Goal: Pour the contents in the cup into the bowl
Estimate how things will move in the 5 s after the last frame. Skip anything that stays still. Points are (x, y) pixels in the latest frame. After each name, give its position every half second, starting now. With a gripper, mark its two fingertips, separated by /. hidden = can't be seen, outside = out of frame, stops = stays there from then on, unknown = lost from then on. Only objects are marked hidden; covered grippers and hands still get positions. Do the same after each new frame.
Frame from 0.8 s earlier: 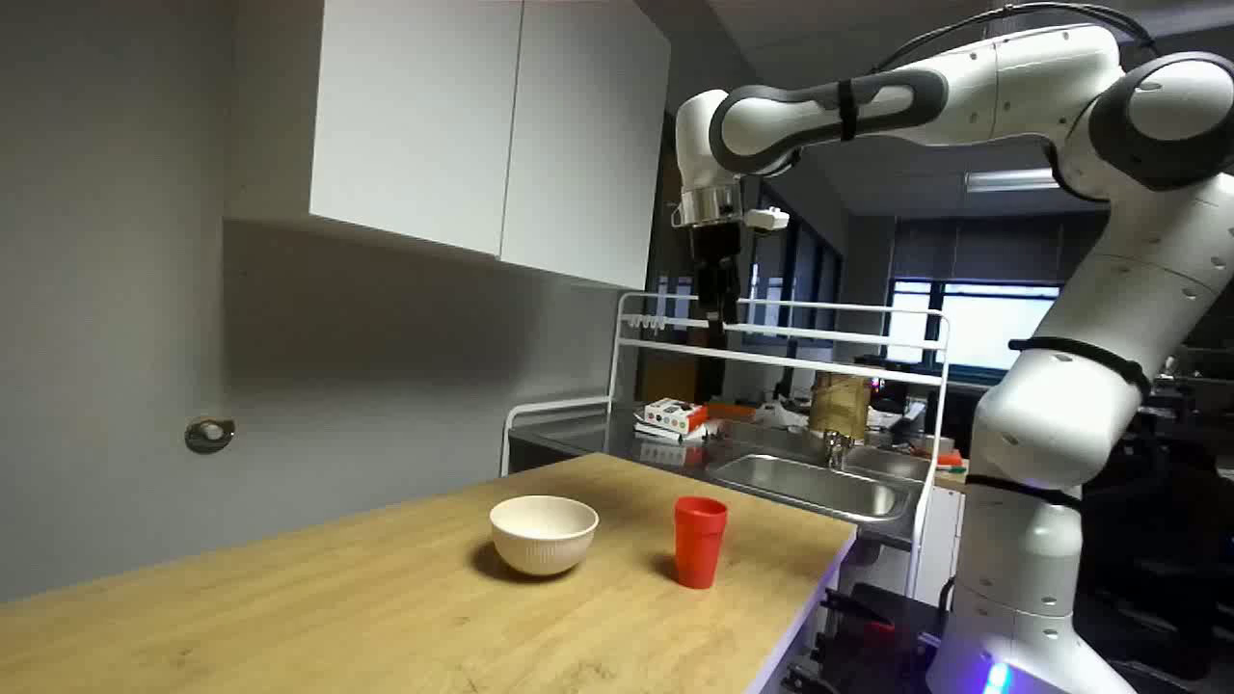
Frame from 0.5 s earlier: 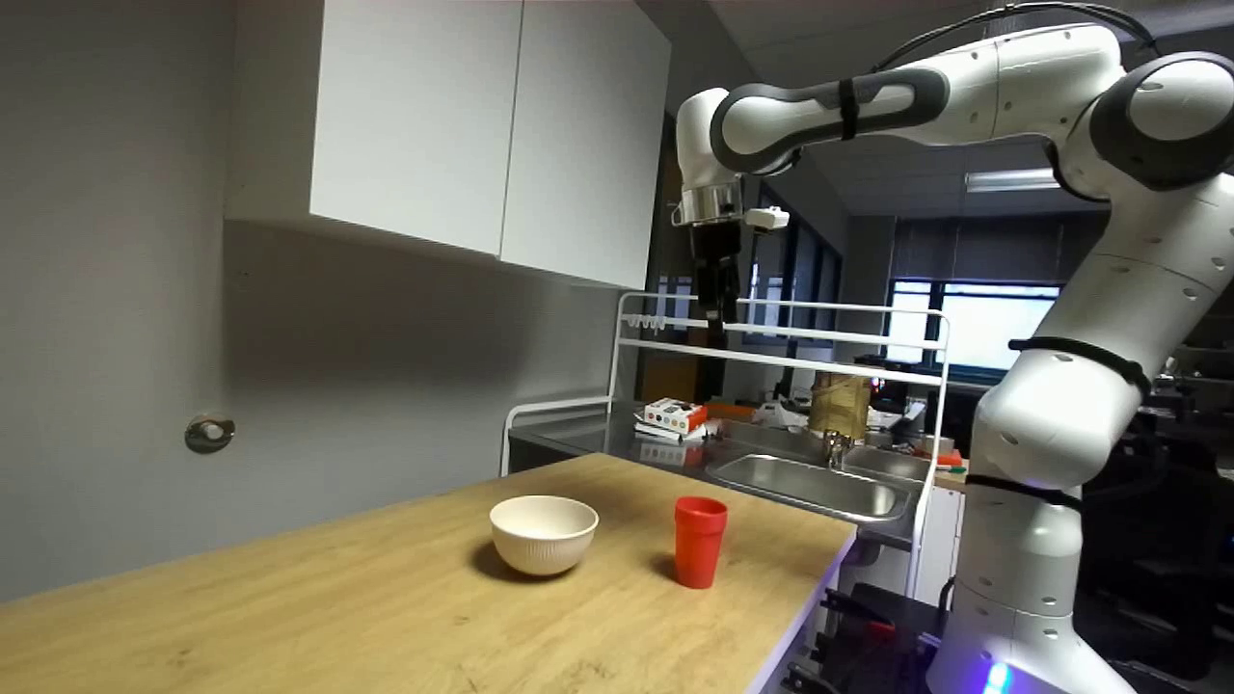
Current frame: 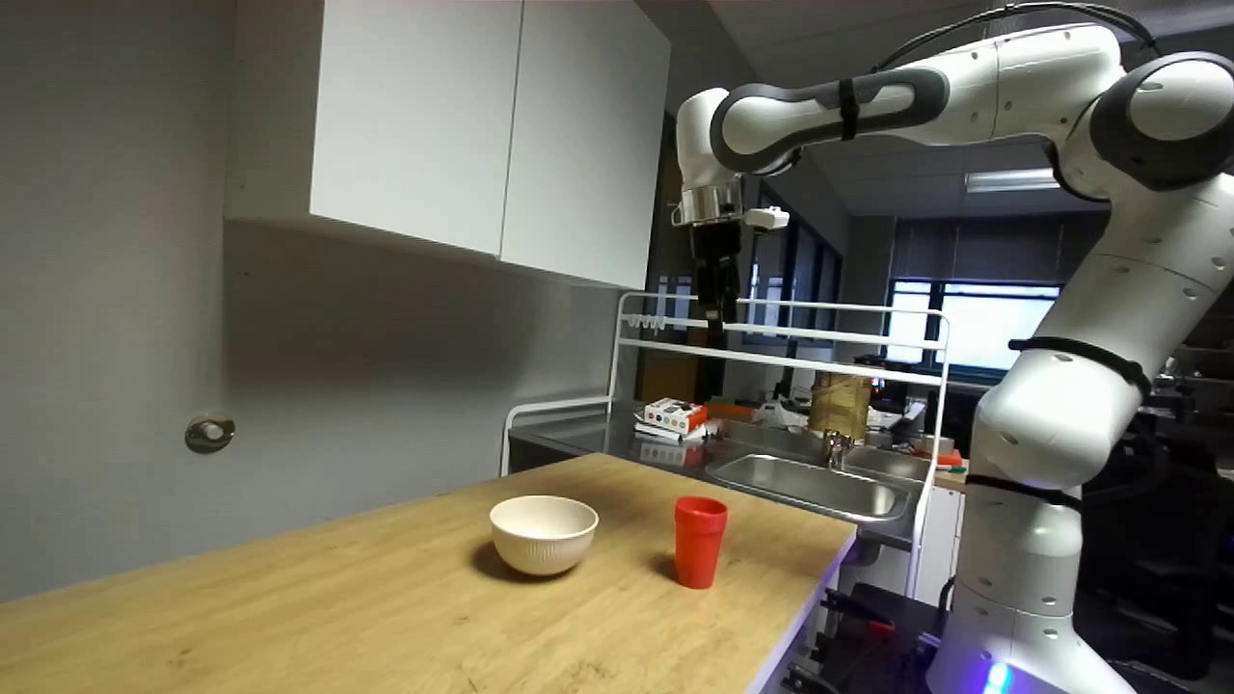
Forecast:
red plastic cup: (698, 542) (698, 542) (698, 542) (698, 542) (698, 542) (698, 542) (690, 540) (670, 527) (639, 503) (608, 479) (601, 462)
gripper: (730, 321)/(716, 332) (730, 322)/(716, 333) (724, 338)/(706, 349) (715, 395)/(692, 405) (719, 455)/(692, 465) (721, 496)/(691, 506) (709, 515)/(696, 519) (694, 512)/(691, 513) (655, 473)/(652, 475) (621, 449)/(618, 452) (615, 437)/(613, 440)

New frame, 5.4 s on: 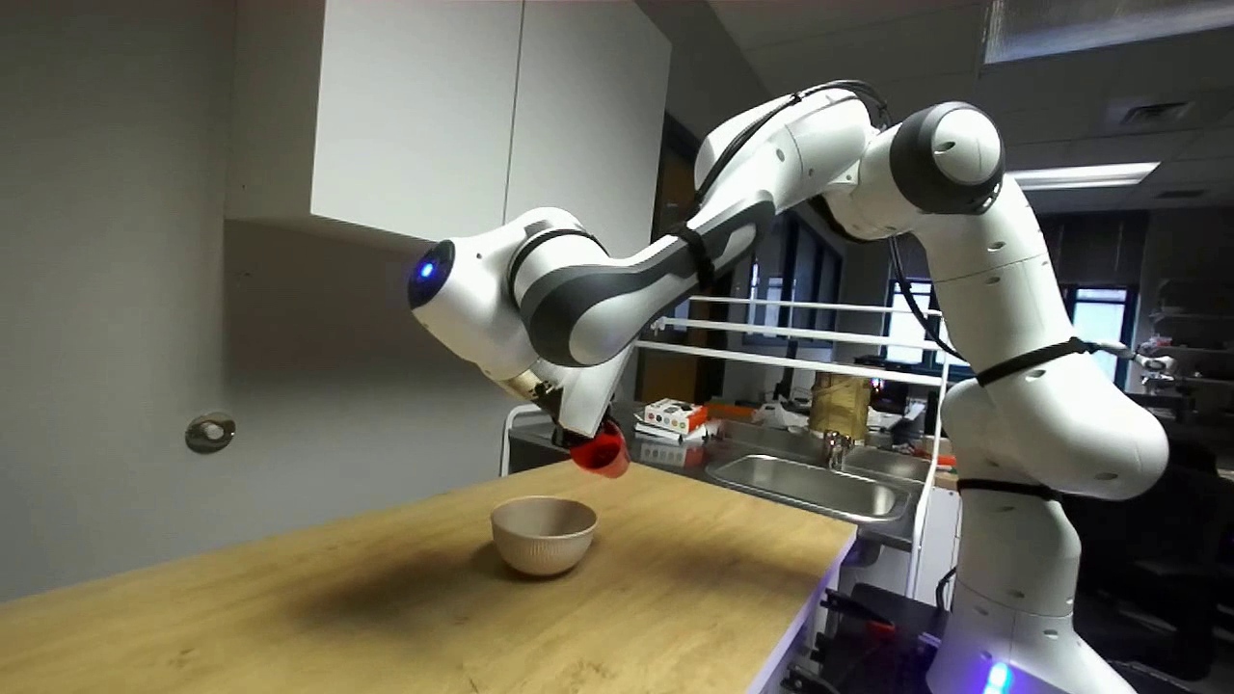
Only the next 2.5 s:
red plastic cup: (600, 449) (585, 444) (583, 427) (578, 416) (564, 421) (553, 428)
gripper: (611, 422)/(609, 426) (591, 418)/(590, 422) (582, 408)/(581, 412) (573, 399)/(572, 402) (562, 404)/(561, 408) (554, 406)/(553, 410)

